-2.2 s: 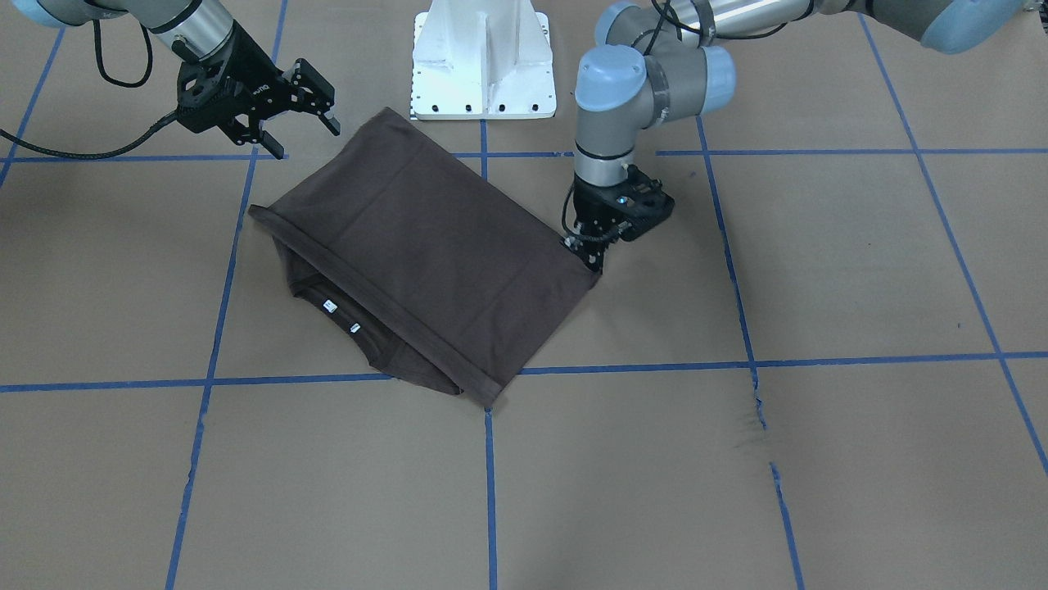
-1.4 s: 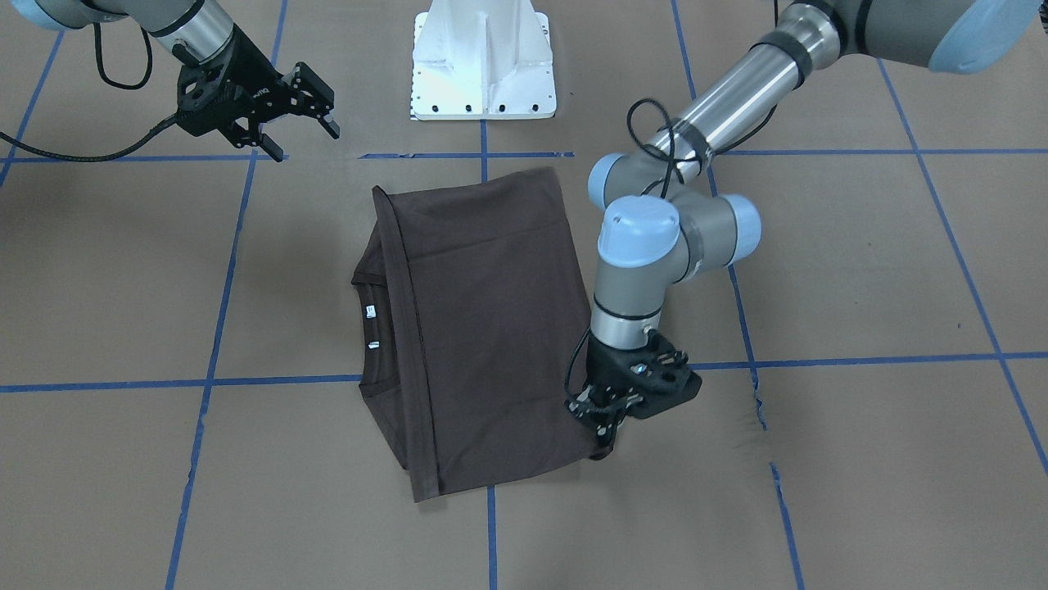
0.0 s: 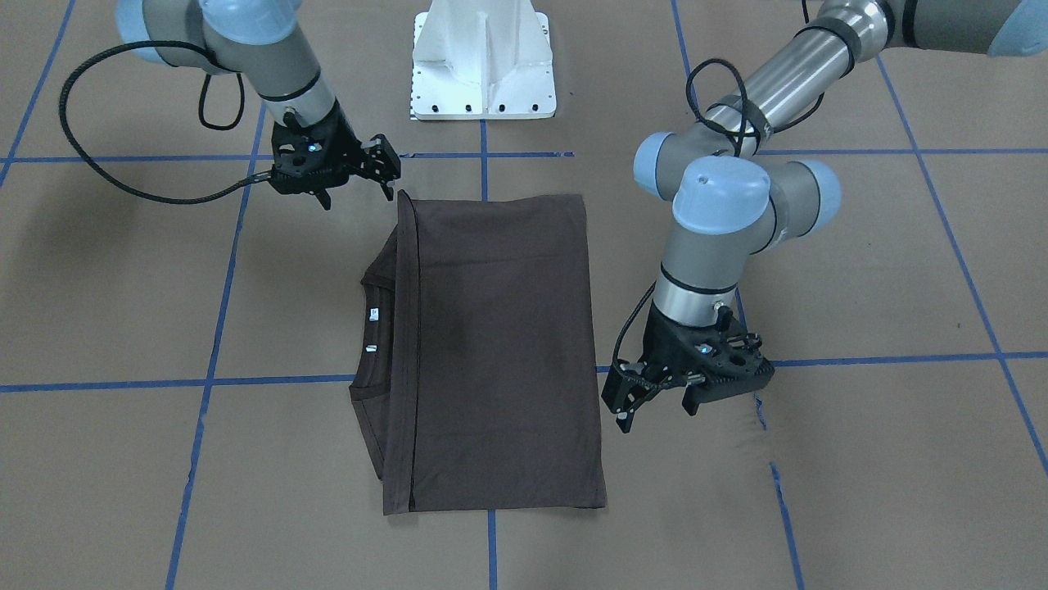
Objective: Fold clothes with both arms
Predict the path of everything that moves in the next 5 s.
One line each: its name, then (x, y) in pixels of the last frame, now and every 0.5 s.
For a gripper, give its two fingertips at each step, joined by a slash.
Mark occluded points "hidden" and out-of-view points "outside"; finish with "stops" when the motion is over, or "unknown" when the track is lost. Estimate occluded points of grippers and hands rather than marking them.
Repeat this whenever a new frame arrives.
robot's left gripper: (683, 415)/(622, 430) (671, 289)/(609, 296) (666, 270)/(605, 276) (666, 270)/(606, 276) (662, 269)/(603, 276) (657, 267)/(597, 273) (653, 265)/(593, 272) (645, 260)/(586, 266) stops
robot's right gripper: (388, 198)/(331, 206) (429, 233)/(374, 236) (426, 228)/(371, 228) (423, 217)/(369, 215) (417, 214)/(364, 212) (409, 213)/(356, 209) (395, 221)/(341, 215) (368, 236)/(311, 229) (382, 256)/(323, 253) (419, 313)/(360, 310) (410, 323)/(351, 322)

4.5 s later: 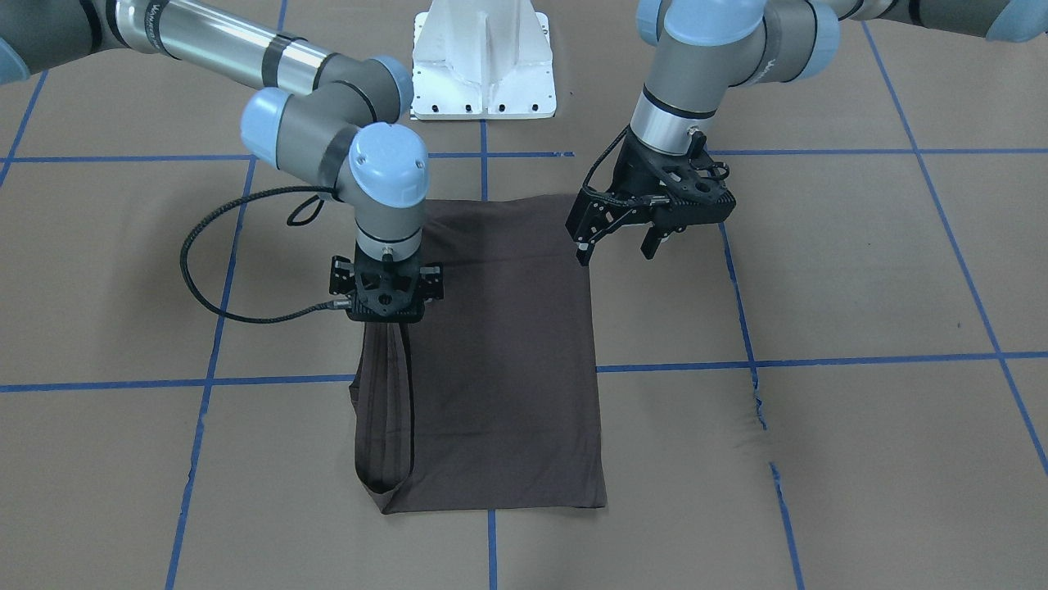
robot's left gripper: (643, 257)/(583, 263) (642, 257)/(583, 262) (642, 257)/(582, 262) (640, 256)/(580, 261) (606, 216)/(552, 222) (578, 179)/(534, 193) (583, 191)/(542, 209) (588, 198)/(549, 217) (590, 201)/(555, 218) (586, 205)/(560, 218) (571, 210)/(569, 211)
robot's right gripper: (419, 313)/(360, 310) (410, 323)/(351, 322) (384, 329)/(325, 327) (352, 330)/(289, 331) (378, 270)/(313, 277) (392, 220)/(328, 227) (397, 215)/(334, 222) stops

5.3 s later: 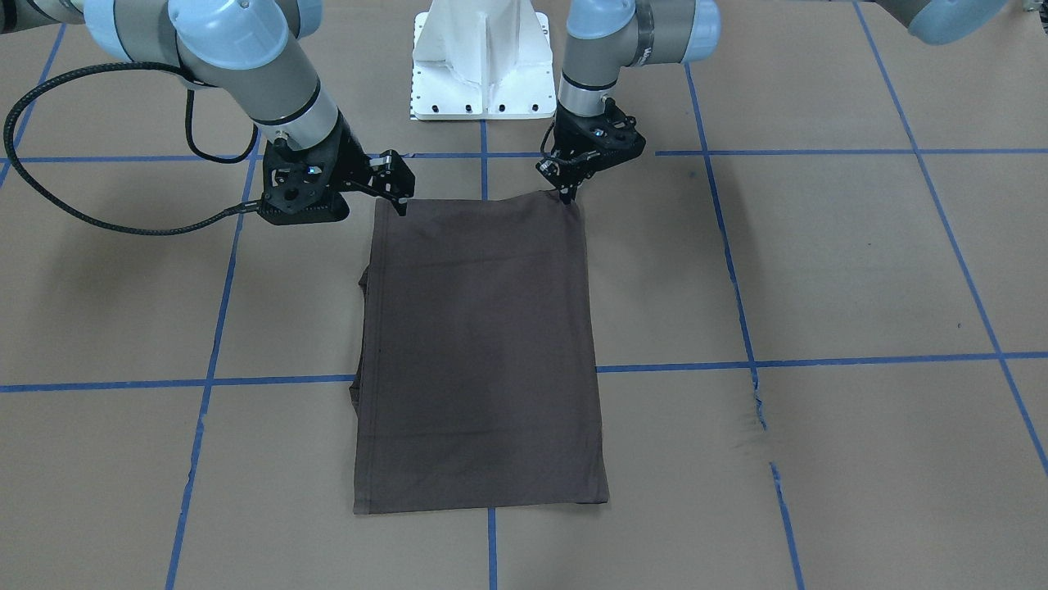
robot's right gripper: (401, 211)/(339, 215) (425, 198)/(371, 188) (435, 203)/(393, 183) (433, 213)/(396, 187) (438, 221)/(401, 194) (432, 220)/(395, 193) (430, 219)/(394, 193) (431, 218)/(396, 192) (425, 216)/(403, 199) (425, 216)/(406, 201) (421, 212)/(414, 207)

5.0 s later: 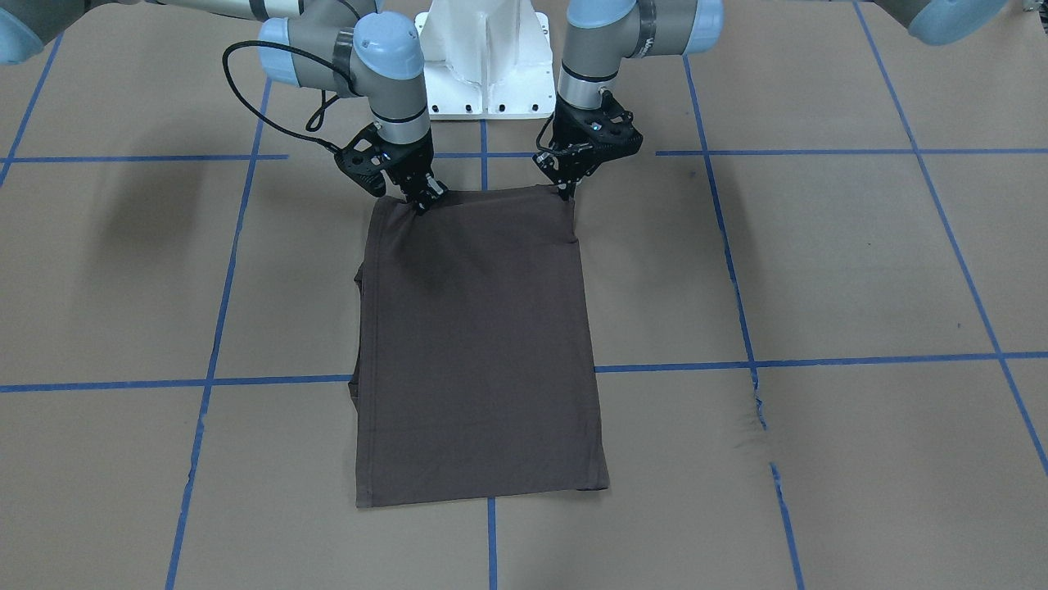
dark brown T-shirt: (477, 347) (475, 339) (475, 316) (481, 266) (485, 271) (487, 295) (488, 310) (489, 325) (486, 338) stops
robot's left gripper: (565, 199)/(564, 199) (561, 194)/(560, 194) (550, 149)/(548, 149) (547, 97)/(546, 97) (556, 143)/(554, 143) (580, 211)/(578, 211) (577, 231)/(575, 232) (608, 318)/(604, 320) (682, 405)/(635, 430) (718, 392)/(662, 410) (900, 356)/(835, 358)
robot's right gripper: (421, 212)/(415, 207) (421, 202)/(419, 200) (419, 163)/(417, 161) (422, 134)/(419, 133) (427, 178)/(425, 177) (428, 244)/(426, 243) (434, 285)/(432, 283) (438, 350)/(436, 348) (397, 457)/(361, 432) (309, 491)/(246, 461) (33, 468)/outside

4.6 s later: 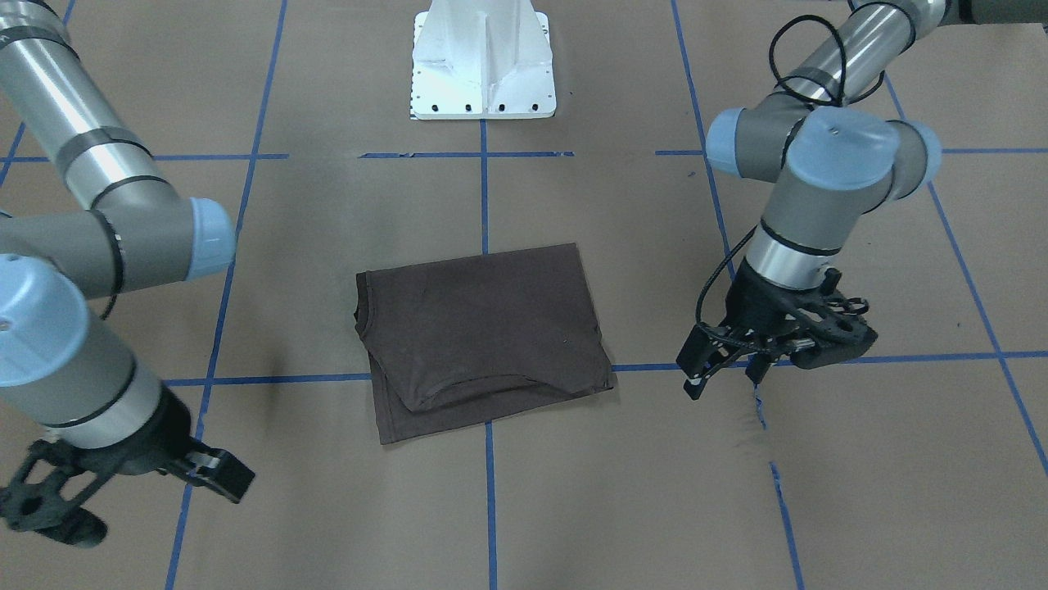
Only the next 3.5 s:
robot's left gripper: (748, 383)/(691, 396) (969, 339)/(899, 338) outside outside outside outside outside outside
robot's right gripper: (244, 493)/(177, 468) outside outside outside outside outside stops

